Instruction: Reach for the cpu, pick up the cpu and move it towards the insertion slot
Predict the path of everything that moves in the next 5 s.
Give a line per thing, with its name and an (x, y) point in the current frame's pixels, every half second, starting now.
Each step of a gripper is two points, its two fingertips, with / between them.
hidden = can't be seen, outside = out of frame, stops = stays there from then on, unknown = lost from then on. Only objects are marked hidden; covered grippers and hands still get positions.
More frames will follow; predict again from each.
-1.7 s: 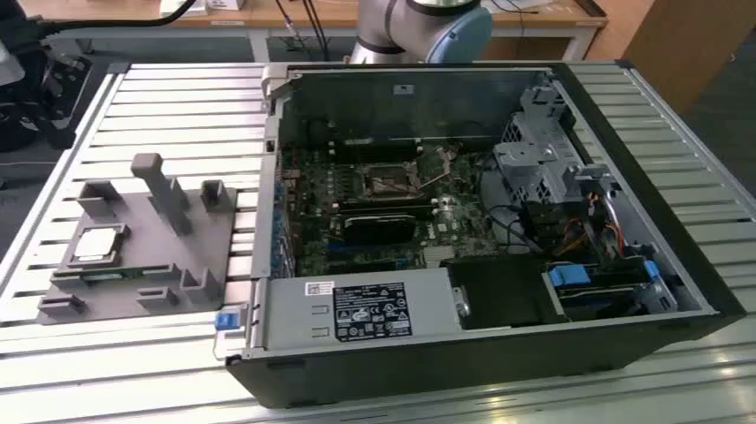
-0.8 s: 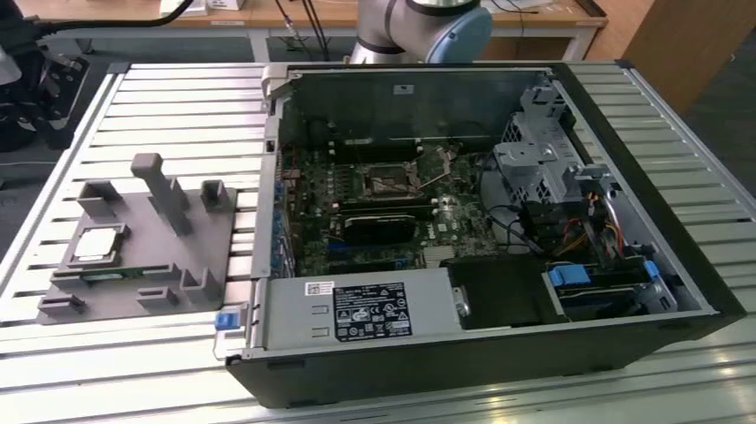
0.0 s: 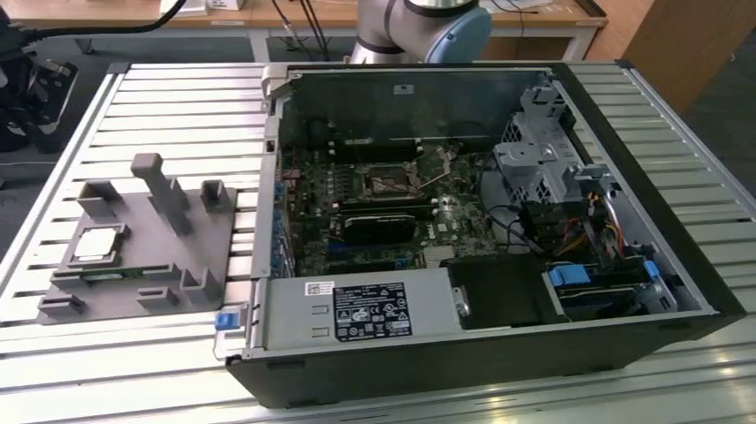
black robot gripper: (0, 154)/(50, 150) (0, 158)/(51, 153) (0, 162)/(52, 157) (0, 166)/(54, 160) (0, 171)/(57, 165) (2, 178)/(68, 169) (11, 179)/(79, 172) (26, 178)/(91, 174) (26, 183)/(92, 179) (25, 189)/(93, 184) (25, 194)/(95, 188)

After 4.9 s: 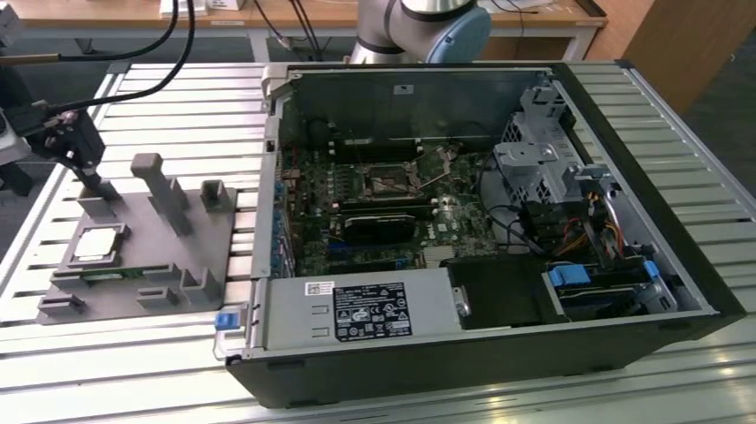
black robot gripper: (25, 193)/(94, 187) (26, 198)/(95, 193) (27, 204)/(95, 198) (28, 209)/(96, 204) (31, 214)/(97, 209) (35, 218)/(100, 213) (38, 223)/(102, 218) (42, 227)/(105, 222) (45, 231)/(109, 226) (49, 236)/(112, 230) (51, 240)/(115, 234)

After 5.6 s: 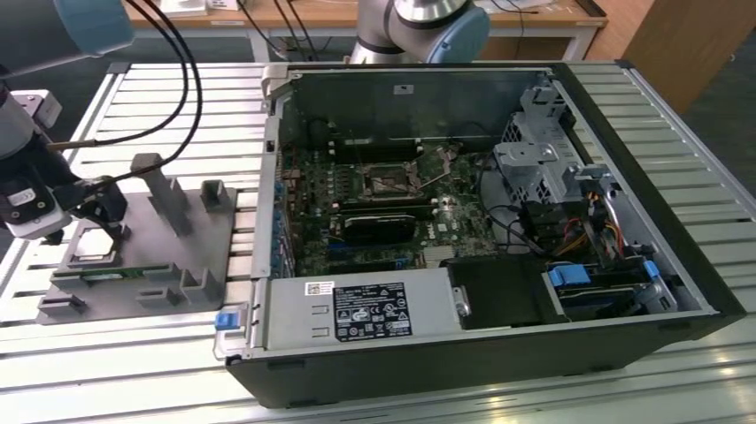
black robot gripper: (55, 243)/(117, 238) (58, 245)/(119, 240) (61, 247)/(121, 243) (65, 248)/(121, 244) (68, 249)/(119, 245) stops

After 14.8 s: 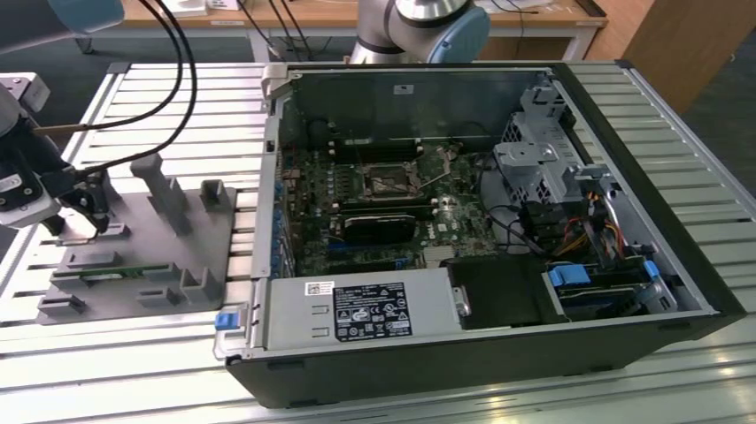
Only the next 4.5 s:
silver square CPU: (77, 226) (75, 223) (72, 221) (68, 216) (62, 210) (56, 204) (52, 199) (49, 197) stops
black robot gripper: (55, 232)/(102, 228) (53, 230)/(99, 226) (51, 228)/(97, 224) (46, 223)/(93, 219) (40, 217)/(87, 213) (34, 211)/(82, 207) (29, 206)/(77, 202) (26, 203)/(75, 200) stops

